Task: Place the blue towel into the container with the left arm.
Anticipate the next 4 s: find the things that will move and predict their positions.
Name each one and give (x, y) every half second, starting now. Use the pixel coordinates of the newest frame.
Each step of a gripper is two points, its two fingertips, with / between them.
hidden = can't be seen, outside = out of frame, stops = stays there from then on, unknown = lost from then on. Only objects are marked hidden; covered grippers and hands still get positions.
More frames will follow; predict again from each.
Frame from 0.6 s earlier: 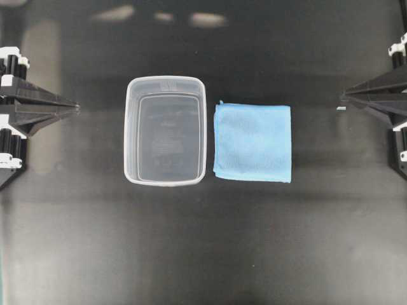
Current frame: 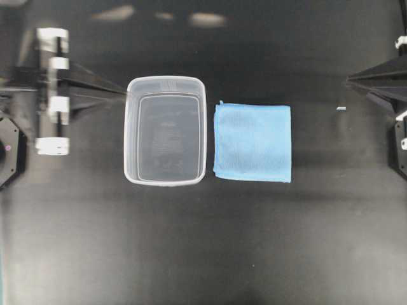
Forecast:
blue towel: (252, 142) (252, 142) (252, 142) (254, 142) (256, 141) (258, 140) (212, 130) (167, 121) (168, 130)
left gripper: (128, 92)/(128, 97) (184, 96)/(186, 113) (240, 101)/(244, 128) (255, 108)/(258, 131) (260, 116)/(262, 130) (265, 124)/(266, 130) (215, 114)/(216, 119) (167, 103)/(167, 110) (162, 93)/(170, 128)
right gripper: (347, 78)/(347, 83) (360, 67)/(361, 90) (373, 57)/(375, 97) (380, 52)/(382, 95) (385, 49)/(387, 93) (390, 46)/(392, 90) (389, 48)/(392, 92) (388, 50)/(391, 93) (382, 55)/(385, 96)

